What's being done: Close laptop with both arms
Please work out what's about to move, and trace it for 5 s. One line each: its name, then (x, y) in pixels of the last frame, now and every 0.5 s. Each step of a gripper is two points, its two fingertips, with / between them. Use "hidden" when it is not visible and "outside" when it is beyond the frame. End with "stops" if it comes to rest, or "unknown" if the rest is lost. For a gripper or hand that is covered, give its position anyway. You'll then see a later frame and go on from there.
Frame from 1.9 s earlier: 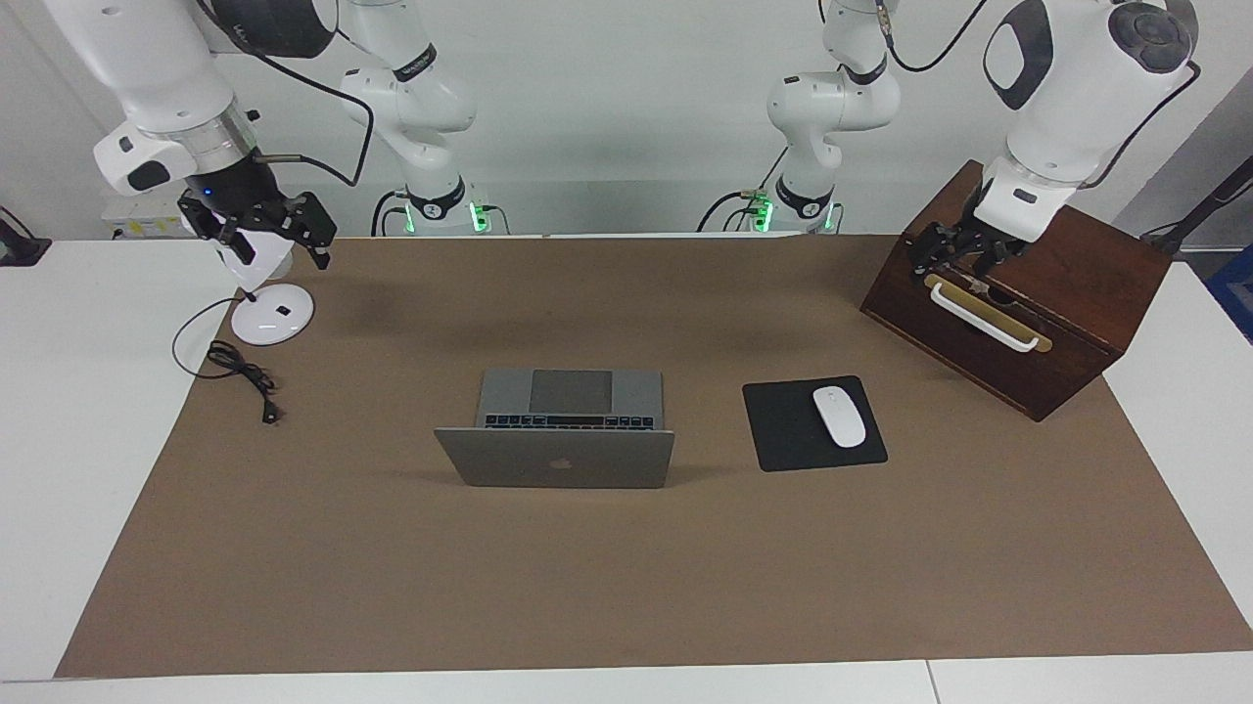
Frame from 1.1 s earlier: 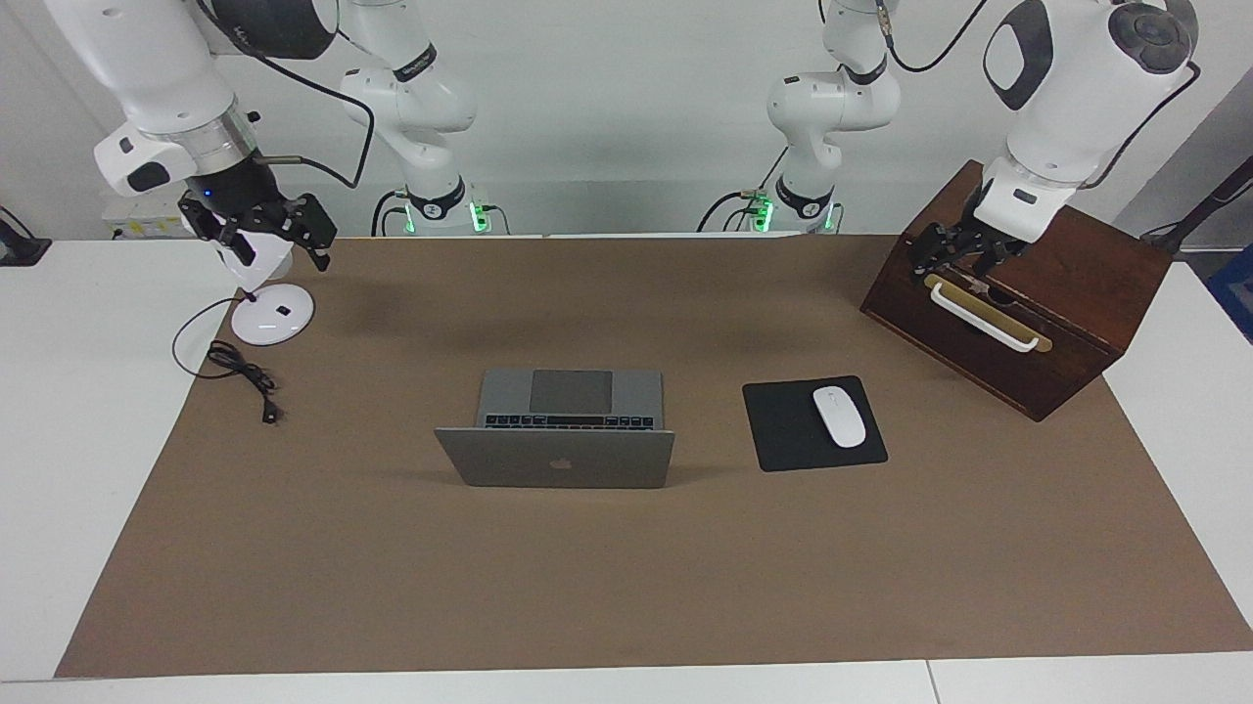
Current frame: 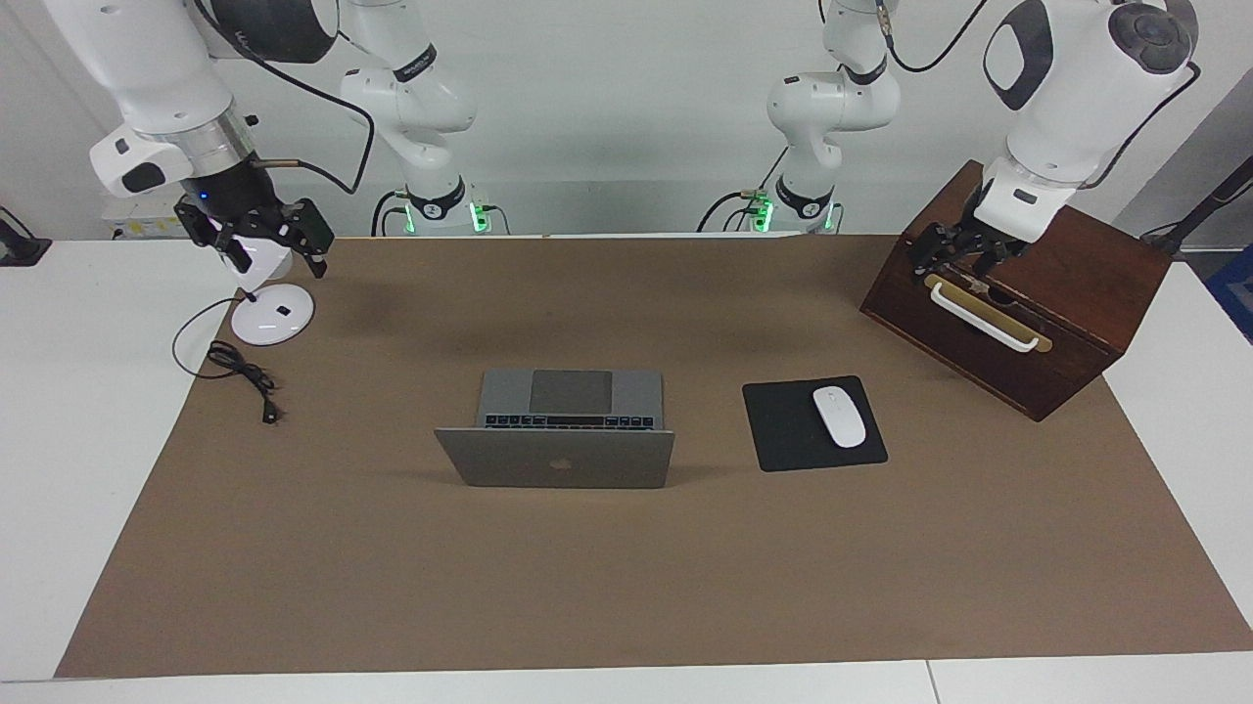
robot's left gripper: (920, 280)/(978, 272) (920, 280)/(978, 272) (919, 281)/(977, 272) (911, 293)/(955, 279) (876, 289)/(881, 286) (823, 290)/(823, 290) (792, 291)/(792, 291) (757, 311)/(757, 311) (726, 319)/(725, 318) (705, 329)/(705, 329) (678, 346)/(677, 346)
robot's right gripper: (248, 269)/(318, 274) (247, 304)/(307, 309) (238, 346)/(284, 350) (257, 373)/(258, 373) (271, 409)/(271, 409) (331, 455)/(331, 455) (419, 474)/(419, 474) (488, 465)/(488, 465) (500, 447)/(501, 447) stops

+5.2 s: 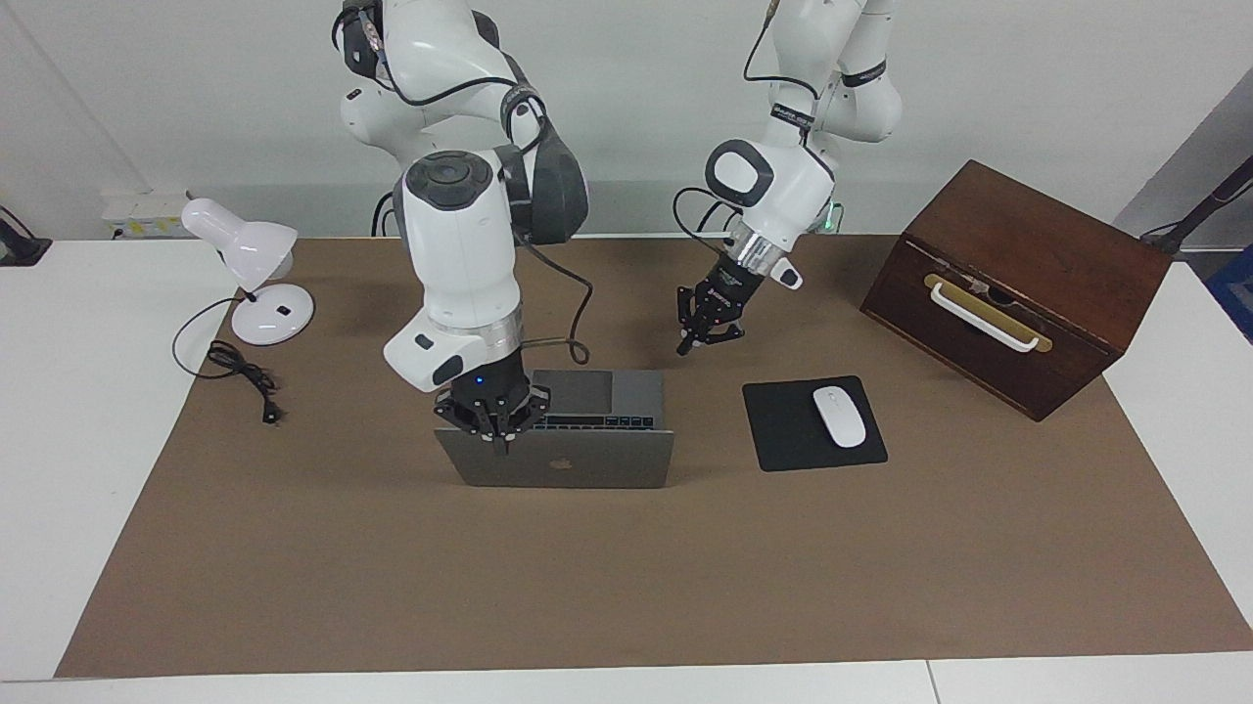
robot's left gripper: (681, 356)/(681, 356) (651, 378)/(651, 377) (647, 390)/(647, 389) stops
robot's right gripper: (501, 450)/(501, 450) (503, 452)/(504, 452) (502, 453)/(503, 453) (503, 459)/(503, 459) (515, 463)/(515, 463) (518, 462)/(519, 462) (519, 443)/(520, 443) (519, 428)/(520, 428) (514, 400)/(515, 400) (510, 391)/(511, 391) (508, 389)/(509, 389)

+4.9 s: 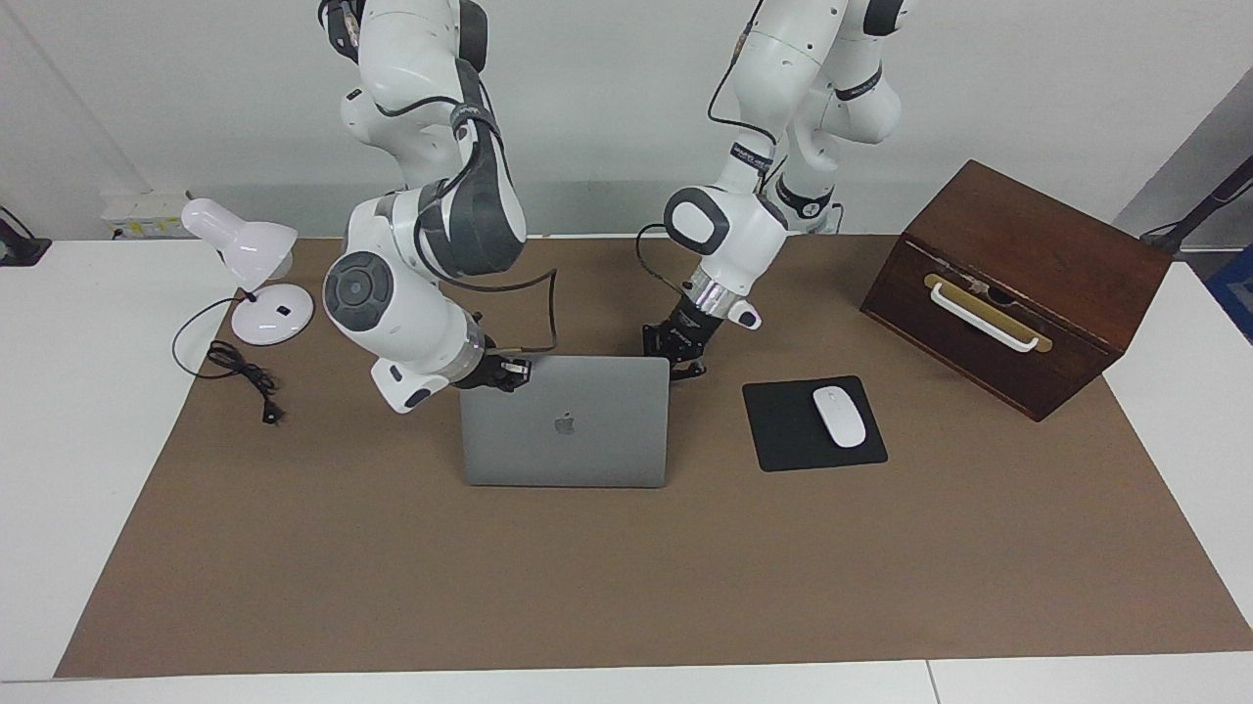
robot's right gripper: (509, 387)/(509, 387) (533, 386)/(533, 386) (545, 388)/(546, 388) (543, 393)/(544, 393) stops

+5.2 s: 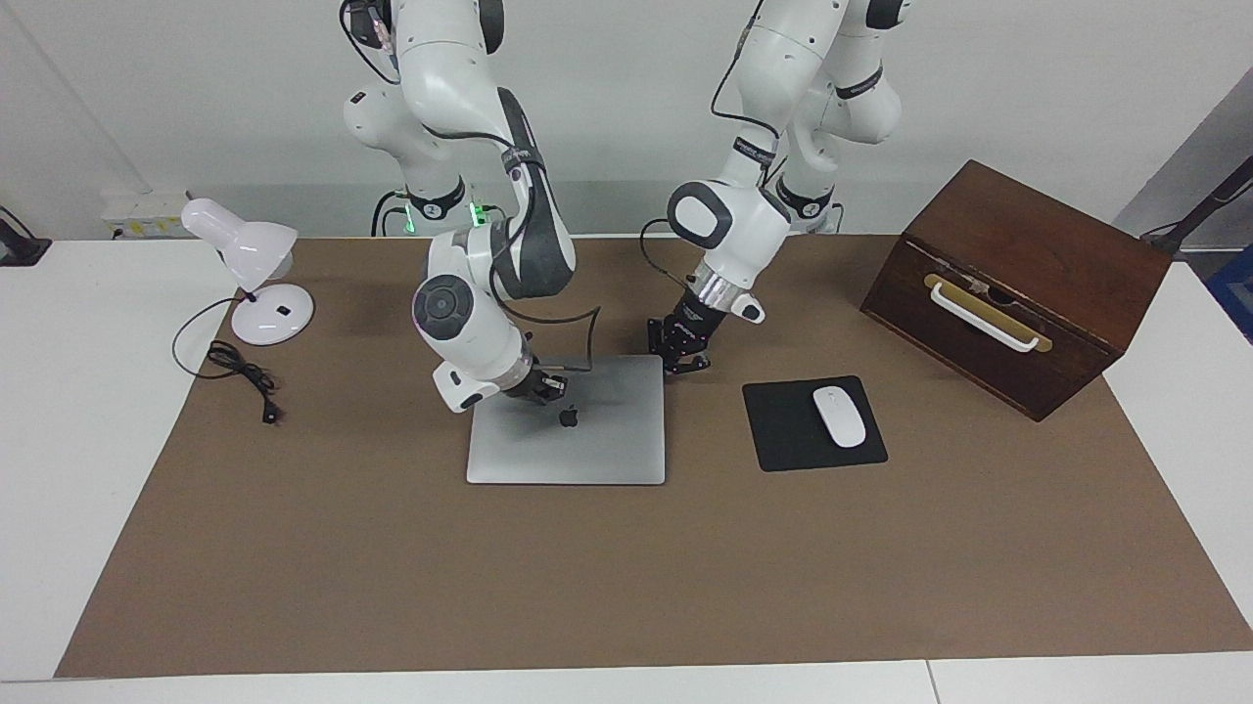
robot's left gripper: (652, 384)/(652, 384) (652, 385)/(652, 384) (654, 385)/(653, 385) (676, 394)/(676, 394) (696, 404)/(696, 404) (773, 436)/(772, 436) (841, 460)/(840, 459) (931, 481)/(930, 480) (928, 446)/(928, 445) (921, 354)/(921, 354) (913, 324)/(931, 323)
robot's right gripper: (542, 400)/(543, 400) (544, 392)/(545, 392) (529, 386)/(530, 386) (465, 373)/(466, 373) (373, 357)/(373, 357) (294, 322)/(295, 322) (240, 281)/(280, 283) (196, 248)/(271, 254) (197, 245)/(273, 251) stops

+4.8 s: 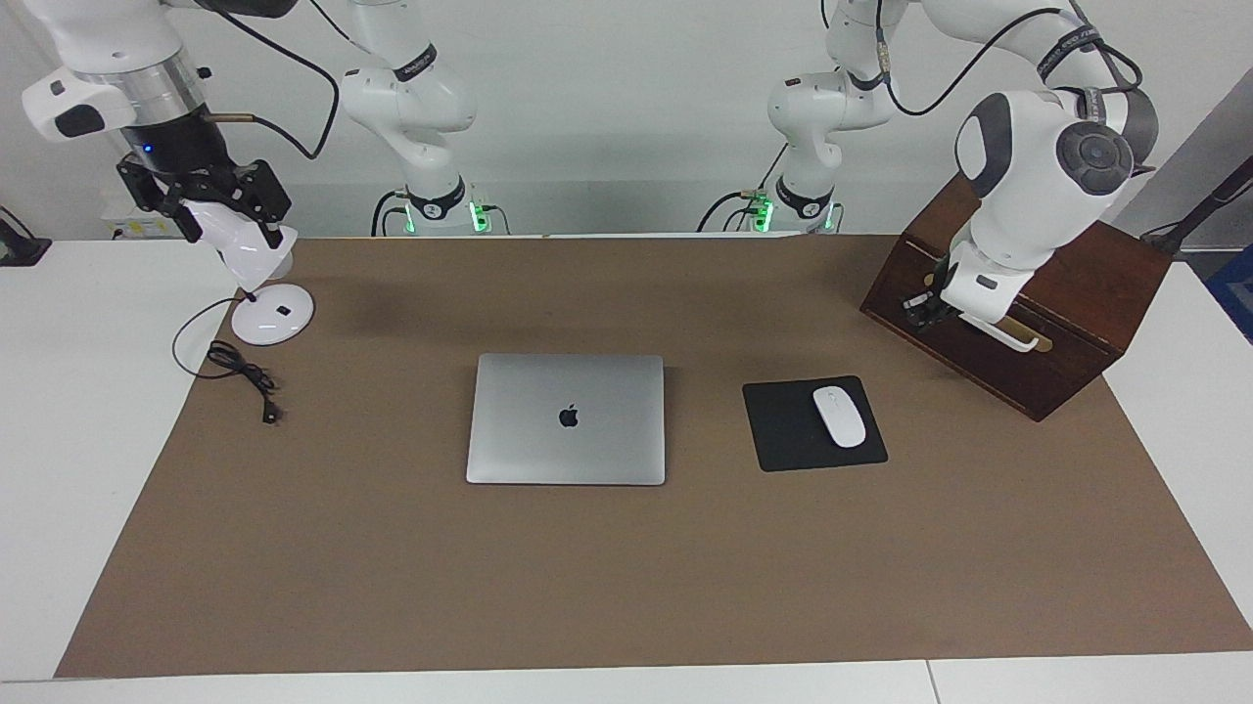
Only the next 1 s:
robot's left gripper: (918, 327)/(920, 327) (918, 313)/(967, 308) (924, 300)/(985, 294)

